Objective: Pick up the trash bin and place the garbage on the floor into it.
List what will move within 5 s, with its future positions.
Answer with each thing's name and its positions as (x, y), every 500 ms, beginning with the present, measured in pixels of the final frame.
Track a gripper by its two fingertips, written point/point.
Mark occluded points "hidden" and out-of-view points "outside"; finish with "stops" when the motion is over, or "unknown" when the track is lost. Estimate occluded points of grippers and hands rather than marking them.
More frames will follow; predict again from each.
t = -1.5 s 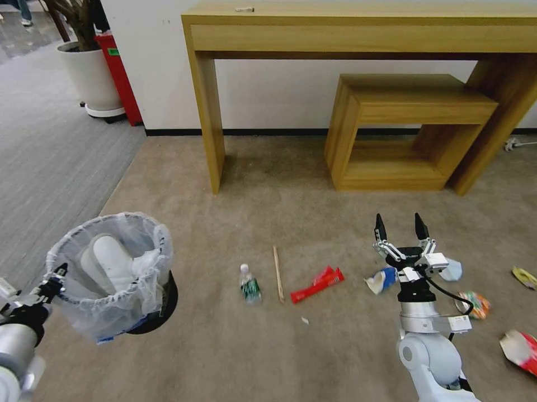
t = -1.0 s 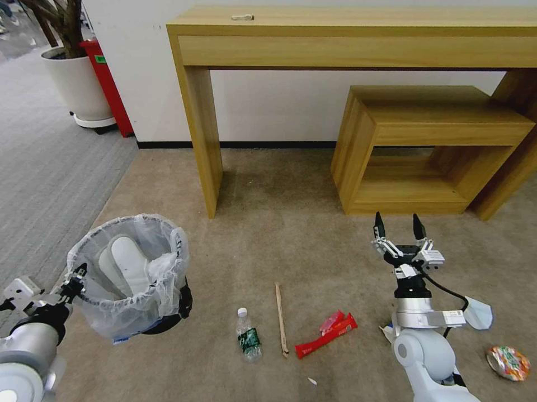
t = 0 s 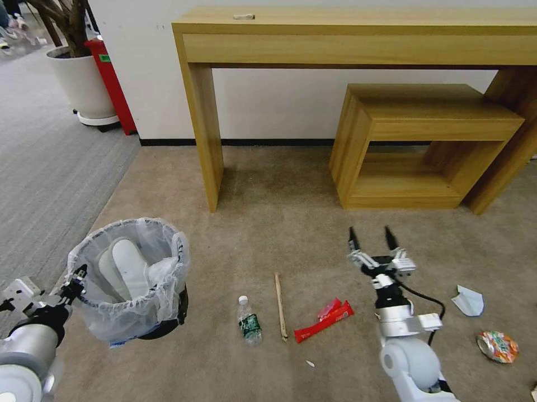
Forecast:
trash bin with white liner: (129, 281) (133, 282) (136, 284) (138, 285) (140, 285) (141, 285) (159, 288) (191, 289) (189, 287) (183, 285) (166, 280)
clear plastic bottle with green label: (249, 322) (249, 322) (249, 322) (251, 322) (253, 321) (256, 321) (253, 261) (234, 215) (208, 239) (191, 258) (171, 258)
robot's left gripper: (85, 269)/(86, 268) (87, 269)/(88, 268) (91, 272)/(92, 271) (95, 272)/(96, 271) (98, 272)/(99, 271) (97, 272)/(98, 271) (118, 275)/(119, 274) (155, 275)/(156, 274) (152, 271)/(153, 270) (147, 270)/(148, 269) (122, 265)/(123, 264)
robot's right gripper: (385, 229)/(351, 230) (301, 279)/(276, 280) (278, 314)/(252, 317) (263, 316)/(238, 319) (261, 317)/(242, 319) (256, 318)/(250, 319) (253, 253)/(250, 254) (231, 215)/(229, 218) (214, 233)/(204, 247) (242, 217)/(221, 241) (354, 185)/(320, 192)

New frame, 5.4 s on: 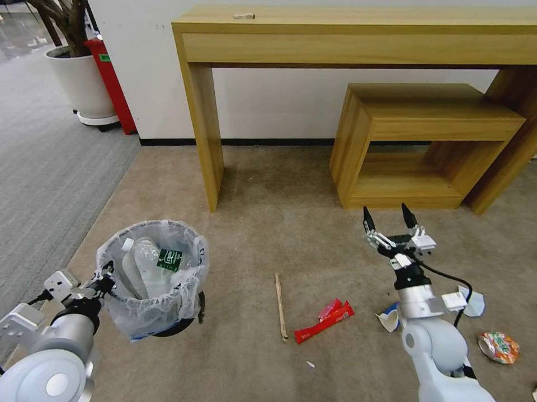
trash bin with white liner: (154, 278) (152, 278) (150, 280) (151, 281) (150, 285) (149, 286) (149, 286) (150, 286) (152, 286) (164, 288) (193, 291)
clear plastic bottle with green label: (159, 255) (158, 255) (156, 257) (157, 258) (156, 260) (155, 262) (154, 262) (156, 263) (157, 264) (169, 265) (197, 269)
long thin wooden stick: (280, 307) (280, 307) (280, 307) (280, 307) (280, 307) (280, 307) (280, 307) (280, 307) (282, 302) (271, 243) (227, 181)
robot's left gripper: (112, 265)/(113, 264) (108, 265)/(109, 264) (107, 267)/(108, 266) (108, 268)/(109, 267) (108, 270)/(109, 269) (106, 271)/(108, 270) (106, 271)/(107, 270) (108, 272)/(109, 271) (110, 272)/(111, 271) (121, 274)/(122, 273) (161, 274)/(162, 274)
robot's right gripper: (403, 207)/(365, 210) (406, 219)/(367, 220) (360, 246)/(329, 247) (311, 285)/(285, 285) (298, 299)/(272, 299) (293, 302)/(272, 302) (290, 303)/(273, 305) (285, 303)/(278, 304) (282, 302)/(282, 302) (269, 240)/(269, 240) (225, 172)/(225, 172)

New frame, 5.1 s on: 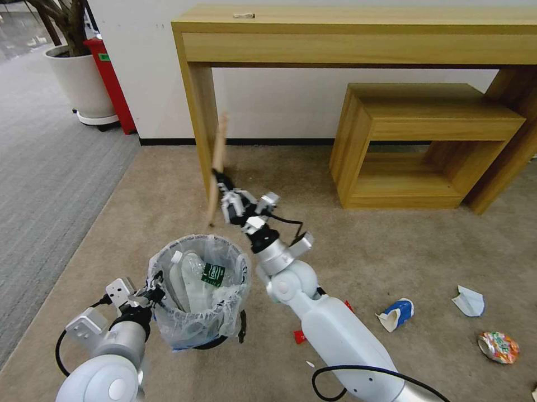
trash bin with white liner: (199, 291) (194, 291) (189, 290) (184, 288) (178, 285) (169, 279) (165, 277) (166, 278) (166, 281) (167, 281) (175, 284)
clear plastic bottle with green label: (203, 270) (198, 270) (193, 269) (188, 268) (183, 267) (173, 264) (169, 271) (169, 275) (170, 277) (171, 277) (179, 279)
long thin wooden stick: (217, 170) (185, 208) (186, 231) (188, 255) (188, 273) (182, 269) (181, 271) (183, 271) (184, 273) (187, 271) (195, 274)
long red wrapper: (326, 322) (326, 322) (326, 322) (326, 322) (326, 322) (326, 322) (326, 322) (326, 322) (326, 322) (326, 322) (311, 309)
robot's left gripper: (161, 275)/(162, 274) (156, 275)/(157, 274) (156, 275)/(157, 274) (142, 272)/(143, 271) (139, 271)/(140, 270) (125, 263)/(127, 262) (124, 266)/(125, 265) stops
robot's right gripper: (212, 172)/(212, 172) (184, 211)/(183, 212) (198, 208)/(183, 225) (278, 180)/(249, 195) (374, 212)/(340, 215) (412, 232)/(373, 229) (384, 260)/(350, 254) (360, 310)/(332, 294) (347, 320)/(321, 305) (342, 316)/(327, 309) (339, 314)/(339, 313)

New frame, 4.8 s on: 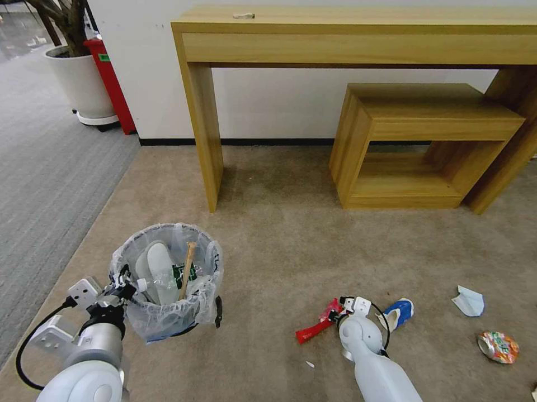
trash bin with white liner: (168, 281) (186, 287) (204, 293) (222, 298) (219, 297) (211, 293) (199, 289) (186, 284) (173, 279) (169, 276) (170, 275)
clear plastic bottle with green label: (172, 277) (189, 283) (206, 288) (223, 294) (221, 292) (213, 290) (201, 286) (187, 281) (174, 276) stops
long thin wooden stick: (188, 271) (205, 278) (221, 284) (238, 291) (236, 292) (230, 286) (220, 277) (208, 271) (197, 267) stops
long red wrapper: (326, 322) (290, 289) (255, 256) (220, 224) (223, 251) (221, 270) (208, 275) (193, 271) (180, 268) stops
robot's left gripper: (127, 269)/(128, 268) (130, 272)/(132, 272) (169, 280)/(170, 279) (186, 280)/(187, 279) (184, 279)/(185, 279) (176, 277)/(177, 277) (159, 270)/(160, 270) (147, 269)/(148, 269) (129, 265)/(131, 264) stops
robot's right gripper: (341, 316)/(335, 313) (329, 296)/(329, 296) (282, 202)/(282, 202) (225, 207)/(225, 207) (228, 240)/(227, 242) (239, 233)/(227, 251) (309, 185)/(280, 200) (429, 210)/(386, 211) (470, 206)/(418, 208) (476, 205)/(422, 208) (465, 206)/(415, 208)

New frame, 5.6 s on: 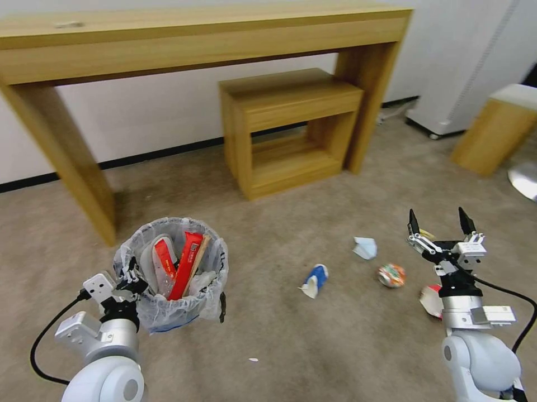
trash bin with white liner: (172, 274) (170, 273) (168, 273) (166, 271) (168, 272) (169, 273) (167, 273) stops
clear plastic bottle with green label: (174, 273) (172, 272) (170, 273) (167, 271) (170, 271) (171, 272) (169, 272) stops
crushed red paper cup: (439, 302) (392, 275) (390, 275) (393, 281) (405, 314) (412, 332) (412, 330) (412, 330) (411, 326) (410, 320) (408, 313)
robot's left gripper: (133, 261)/(135, 260) (131, 261)/(132, 260) (130, 261)/(131, 260) (126, 259)/(128, 258) (129, 259)/(130, 258) (130, 260)/(132, 260) (126, 259)/(127, 258) stops
robot's right gripper: (460, 210)/(411, 212) (459, 211)/(410, 212) (458, 212)/(409, 214) (455, 214)/(408, 216) (454, 214)/(407, 215) (454, 214)/(407, 215) (420, 243)/(384, 256) (424, 298)/(392, 307) (437, 322)/(406, 327) (425, 321)/(410, 323) (419, 321)/(419, 321)

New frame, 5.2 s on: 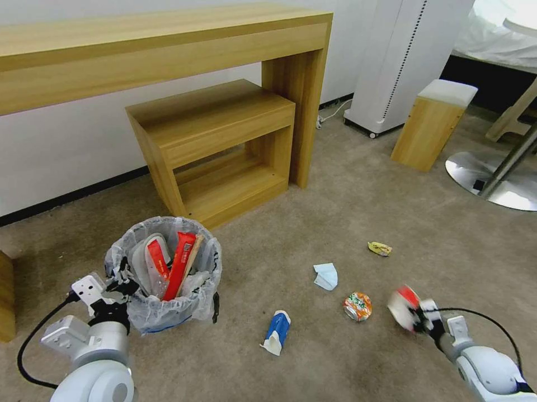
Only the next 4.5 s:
trash bin with white liner: (164, 274) (203, 283) (233, 285) (230, 280) (209, 274) (177, 269) (170, 270) (174, 272) (176, 274) (178, 276)
clear plastic bottle with green label: (166, 273) (206, 281) (235, 283) (232, 278) (211, 272) (179, 265) (172, 267) (175, 269) (178, 271) (180, 273)
long thin wooden stick: (190, 264) (226, 272) (254, 274) (251, 269) (231, 263) (202, 255) (196, 256) (199, 259) stops
long red wrapper: (173, 265) (211, 273) (240, 275) (238, 271) (218, 264) (187, 257) (180, 259) (184, 261) (186, 263) (187, 265)
crushed red paper cup: (408, 311) (311, 245) (254, 239) (223, 257) (193, 267) (161, 268) (154, 270) (159, 273) (162, 275) (164, 276)
robot's left gripper: (126, 261)/(127, 261) (171, 271)/(172, 270) (196, 271)/(197, 270) (208, 269)/(209, 269) (177, 262)/(178, 261) (135, 258)/(135, 257) (128, 260)/(129, 259) (132, 263)/(133, 262) (139, 264)/(140, 263) (138, 264)/(139, 263)
robot's right gripper: (404, 302)/(404, 302) (317, 209)/(317, 209) (261, 252)/(261, 252) (249, 257)/(246, 266) (305, 195)/(289, 216) (406, 199)/(368, 211) (393, 231)/(358, 240) (374, 277)/(348, 291) (367, 293)/(345, 306) (360, 304)/(345, 312)

